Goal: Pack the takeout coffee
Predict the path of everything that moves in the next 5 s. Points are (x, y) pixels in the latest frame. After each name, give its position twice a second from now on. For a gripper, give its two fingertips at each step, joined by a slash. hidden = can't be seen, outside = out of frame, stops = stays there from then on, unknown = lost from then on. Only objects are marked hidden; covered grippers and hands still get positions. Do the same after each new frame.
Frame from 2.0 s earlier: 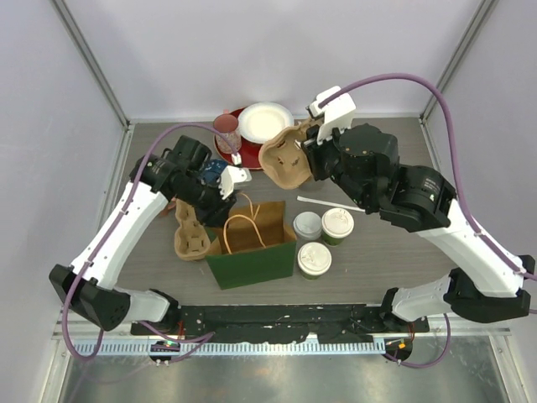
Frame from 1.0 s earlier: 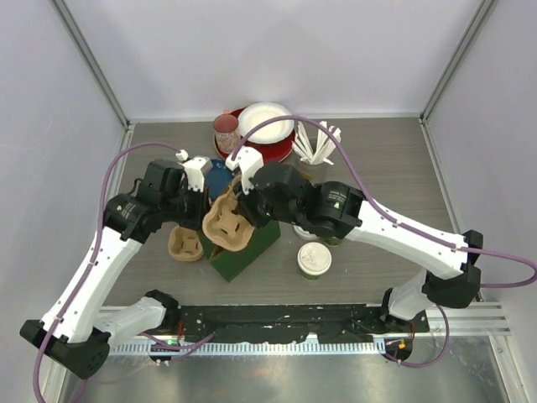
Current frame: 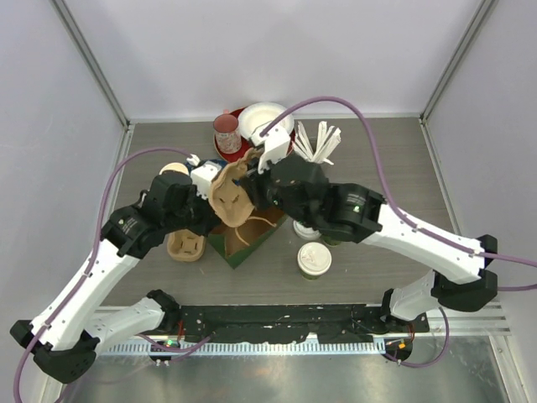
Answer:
brown pulp cup carrier: (235, 190) (240, 215) (252, 229) (252, 228) (267, 221) (260, 214) (260, 221) (253, 235) stops
green paper bag: (246, 231) (246, 230) (248, 228) (249, 232) (255, 229) (256, 232) (256, 237) stops
robot's left gripper: (221, 220)/(221, 220) (225, 222)/(226, 222) (226, 227)/(226, 228) (233, 225)/(234, 225) (239, 224)/(240, 224) (243, 224)/(243, 224) (240, 224)/(240, 224) (236, 225)/(236, 225) (233, 222)/(233, 222) (228, 224)/(228, 224) (225, 222)/(225, 222)
robot's right gripper: (241, 181)/(244, 180) (247, 216)/(250, 214) (266, 225)/(268, 224) (261, 223)/(263, 221) (278, 217)/(280, 215) (265, 208)/(266, 207) (267, 216)/(269, 215) (258, 234)/(259, 233) (262, 238)/(263, 237) (261, 243)/(262, 241) (269, 252)/(270, 250)

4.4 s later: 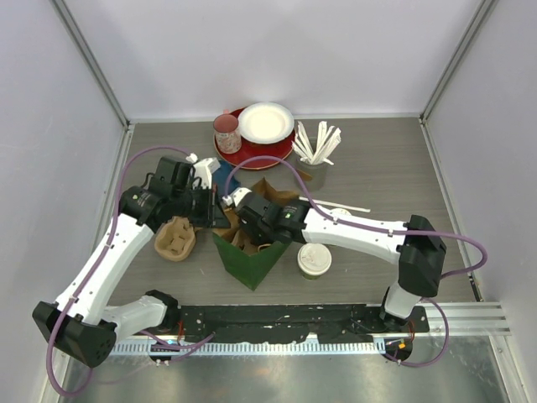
robot's left gripper: (229, 224)/(229, 224) (225, 222)/(225, 222) (221, 221)/(222, 221) (216, 220)/(216, 220) (218, 221)/(218, 221) (217, 220)/(217, 220) (221, 218)/(221, 218) (222, 221)/(222, 221) (224, 222)/(224, 222) stops
robot's right gripper: (259, 242)/(260, 240) (270, 251)/(271, 249) (266, 255)/(268, 253) (270, 260)/(271, 258) (272, 264)/(274, 261) (259, 269)/(276, 250) (259, 262)/(278, 241) (246, 251)/(267, 229) (240, 234)/(264, 212) (230, 216)/(257, 195) (270, 170)/(304, 163)

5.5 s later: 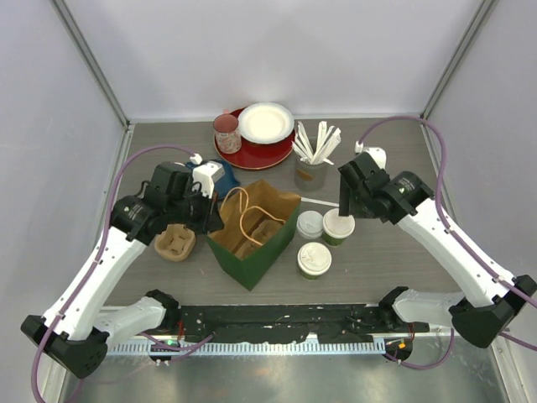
robot's right gripper: (346, 209)/(370, 210) (342, 205)/(365, 205) (340, 211)/(359, 205) (338, 213)/(354, 206) (338, 219)/(354, 212) (338, 216)/(349, 212) (344, 216)/(353, 215) (341, 207)/(354, 204) (341, 212)/(350, 210) (345, 214)/(346, 214) (352, 214)/(352, 214)

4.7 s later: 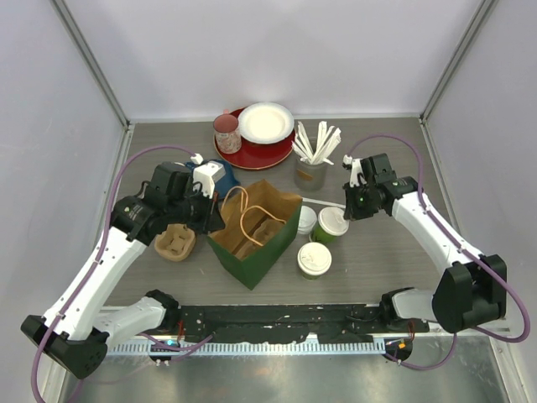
green lidded coffee cup: (331, 225) (340, 216) (343, 162) (276, 177) (273, 190) (272, 206) (271, 215) (270, 224) (268, 228) stops
robot's right gripper: (346, 217)/(347, 217) (358, 206)/(358, 206) (366, 153)/(367, 153) (297, 163)/(297, 163) (289, 174)/(289, 174) (283, 189)/(283, 189) (284, 203)/(284, 203) (285, 214)/(285, 214) (281, 217)/(281, 217) (281, 217)/(281, 217) (275, 221)/(284, 216)

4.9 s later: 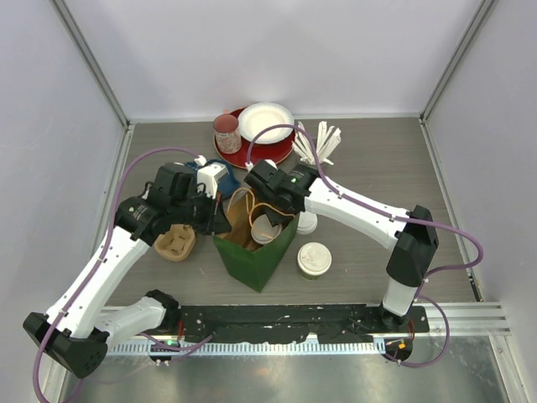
robot's right gripper: (276, 221)/(284, 217) (272, 218)/(288, 211) (265, 213)/(291, 201) (263, 203)/(290, 192) (259, 194)/(286, 183) (268, 183)/(295, 172) (326, 213)/(357, 215) (309, 255)/(325, 251) (294, 265)/(302, 251) (301, 269)/(306, 257) (301, 265)/(306, 253)

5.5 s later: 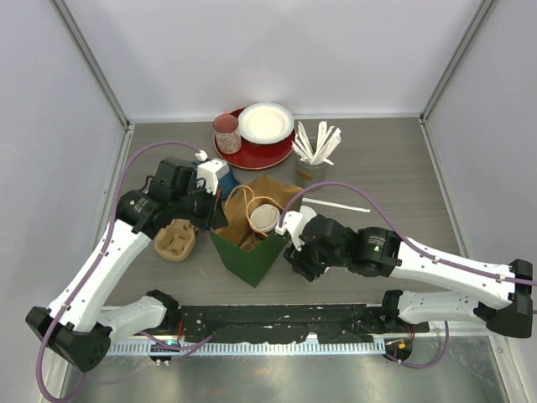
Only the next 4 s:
green lidded coffee cup: (314, 260) (314, 260) (314, 260) (312, 262) (312, 254) (316, 226) (293, 200) hidden hidden
robot's right gripper: (294, 269)/(302, 255) (297, 271)/(304, 259) (301, 269)/(307, 259) (305, 264)/(305, 264) (308, 254)/(309, 254) (324, 208)/(324, 207) (285, 178)/(286, 177) (272, 213)/(273, 213) (255, 219)/(255, 218)

